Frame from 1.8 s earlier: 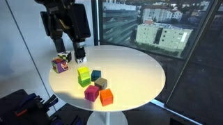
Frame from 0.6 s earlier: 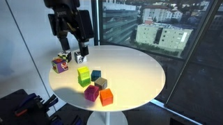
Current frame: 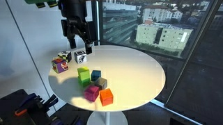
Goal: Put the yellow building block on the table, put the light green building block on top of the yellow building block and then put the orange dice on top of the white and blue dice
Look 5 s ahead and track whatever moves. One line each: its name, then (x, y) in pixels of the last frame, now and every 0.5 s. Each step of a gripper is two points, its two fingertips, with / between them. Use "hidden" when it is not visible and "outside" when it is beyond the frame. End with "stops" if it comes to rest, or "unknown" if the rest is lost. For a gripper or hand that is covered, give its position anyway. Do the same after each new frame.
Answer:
yellow building block: (84, 73) (84, 73) (84, 73) (84, 73) (84, 73) (84, 73) (84, 73) (84, 73) (83, 72) (81, 69) (80, 68)
gripper: (88, 54)/(74, 49) (91, 59)/(81, 53) (90, 65)/(82, 59) (89, 68)/(82, 62) (89, 71)/(82, 65) (87, 72)/(81, 66) (86, 73)/(80, 67) (85, 74)/(81, 70) (84, 74)/(81, 70) (82, 69)/(79, 66) (81, 69)/(78, 66)

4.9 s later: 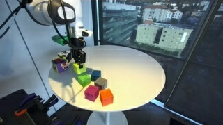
gripper: (81, 69)/(78, 66) (81, 69)/(78, 66) (81, 69)/(77, 66) (82, 66)/(78, 64) (82, 66)/(79, 63) (80, 70)/(77, 67) (80, 72)/(75, 68) (81, 70)/(74, 65) (81, 66)/(74, 62) (84, 69)/(77, 64) (86, 74)/(79, 69)

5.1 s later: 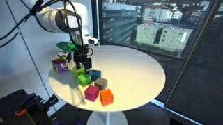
light green building block: (84, 80) (84, 80) (84, 80) (84, 80) (84, 80) (82, 78) (80, 72) (79, 67) (78, 64) stops
gripper: (87, 74)/(79, 69) (88, 77)/(79, 72) (89, 78)/(81, 73) (90, 81)/(81, 76) (87, 83)/(82, 80) (85, 80)/(81, 78) (83, 74)/(78, 72) (82, 68)/(77, 66) (81, 66)/(76, 65) stops

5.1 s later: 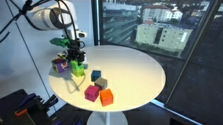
gripper: (80, 67)/(76, 65) (79, 67)/(75, 65) (80, 67)/(74, 64) (81, 65)/(73, 62) (79, 61)/(71, 58) (77, 58)/(69, 55) (72, 58)/(64, 54) (68, 60)/(60, 57) (65, 61)/(57, 58) stops

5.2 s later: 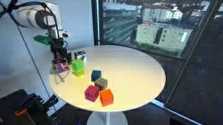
orange and purple dice: (60, 65) (60, 66) (60, 66) (60, 67) (61, 66) (62, 64) (65, 59) (69, 54) (73, 50) (76, 49) (78, 49)
gripper: (64, 63)/(57, 59) (63, 63)/(55, 60) (63, 64)/(56, 61) (63, 65)/(57, 63) (62, 65)/(59, 63) (63, 63)/(60, 62) (66, 57)/(64, 56) (70, 51)/(67, 50) (73, 47)/(71, 46) (77, 46)/(75, 45) (79, 46)/(77, 45)

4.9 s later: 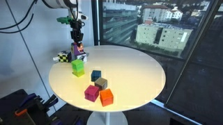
gripper: (79, 46)/(76, 45) (80, 46)/(78, 45) (81, 47)/(79, 46) (81, 47)/(79, 46) (82, 46)/(77, 44) (82, 45)/(77, 43) (82, 43)/(77, 41) (81, 41)/(76, 39) (80, 41)/(74, 39) (77, 41)/(71, 39) (71, 37)/(64, 36)

